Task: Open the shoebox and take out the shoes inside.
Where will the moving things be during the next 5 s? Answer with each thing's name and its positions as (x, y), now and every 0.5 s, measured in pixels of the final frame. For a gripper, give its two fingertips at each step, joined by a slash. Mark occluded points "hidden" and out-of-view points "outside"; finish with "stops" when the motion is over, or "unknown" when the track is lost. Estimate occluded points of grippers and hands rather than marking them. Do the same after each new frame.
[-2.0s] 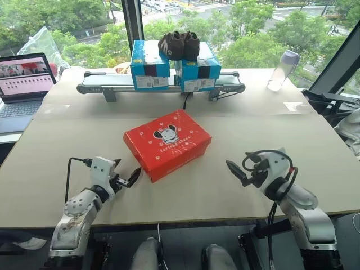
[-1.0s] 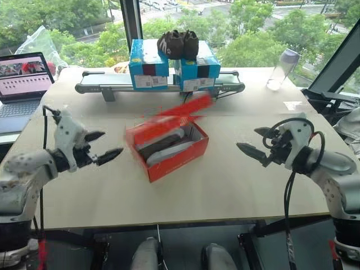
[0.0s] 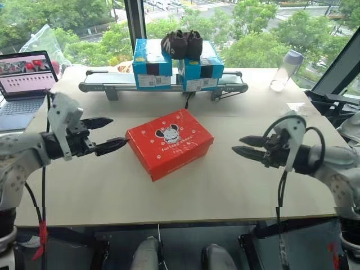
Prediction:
red shoebox: (168, 145) (168, 145) (168, 145) (161, 141) (154, 129) (147, 123) (140, 120) (142, 127) (143, 129) stops
left gripper: (114, 120)/(129, 140) (110, 131)/(122, 154) (105, 143)/(116, 168) (106, 149)/(115, 176) (109, 154)/(119, 180) (113, 156)/(122, 182) (116, 155)/(126, 181) (118, 157)/(127, 184) (116, 158)/(126, 183) (112, 157)/(124, 182) (109, 154)/(122, 179)
right gripper: (239, 140)/(231, 148) (218, 149)/(213, 154) (197, 157)/(194, 160) (180, 138)/(178, 140) (148, 96)/(145, 98) (128, 96)/(125, 99) (134, 107)/(132, 110) (147, 84)/(144, 87) (154, 100)/(157, 117) (154, 120)/(158, 140) (153, 133)/(155, 145)

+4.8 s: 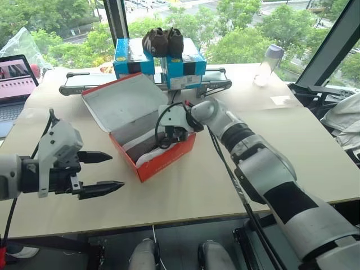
red shoebox: (143, 129) (144, 136) (145, 142) (147, 146) stops
gray shoe with white sole: (148, 142) (144, 141) (140, 139) (144, 119) (176, 67) (224, 113) (247, 137) (250, 143) stops
gray shoe with white sole: (160, 153) (161, 155) (163, 157) stops
left gripper: (112, 158)/(125, 183) (104, 148)/(119, 173) (96, 138)/(113, 162) (95, 131)/(113, 155) (105, 127)/(121, 151) (111, 128)/(124, 151) (111, 128)/(125, 151) (110, 129)/(123, 152) (110, 133)/(123, 157) (108, 137)/(123, 161) (107, 137)/(122, 161)
right gripper: (153, 134)/(155, 147) (153, 132)/(156, 143) (154, 130)/(156, 138) (163, 109)/(164, 115) (198, 73)/(195, 78) (235, 120)/(234, 125) (264, 132)/(262, 135) (241, 118)/(240, 130) (177, 116)/(181, 142) (159, 133)/(168, 157) (160, 136)/(170, 159)

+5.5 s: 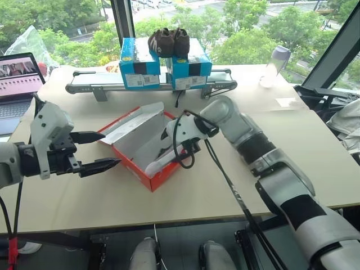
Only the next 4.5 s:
gray shoe with white sole: (165, 157) (164, 158) (159, 155) (190, 107) (245, 86) (289, 110) (290, 129) (277, 137) (272, 141) (272, 141)
left gripper: (106, 136)/(121, 160) (105, 136)/(121, 160) (104, 133)/(120, 158) (115, 131)/(129, 156) (124, 130)/(136, 155) (127, 129)/(138, 154) (128, 130)/(139, 154) (127, 129)/(138, 153) (119, 126)/(133, 148) (100, 115)/(119, 134)
right gripper: (161, 140)/(171, 161) (159, 148)/(165, 162) (156, 148)/(162, 157) (187, 96)/(196, 108) (242, 75)/(243, 82) (280, 99)/(276, 104) (275, 113)/(275, 125) (255, 106)/(263, 124) (243, 109)/(245, 126) (240, 130)/(227, 146)

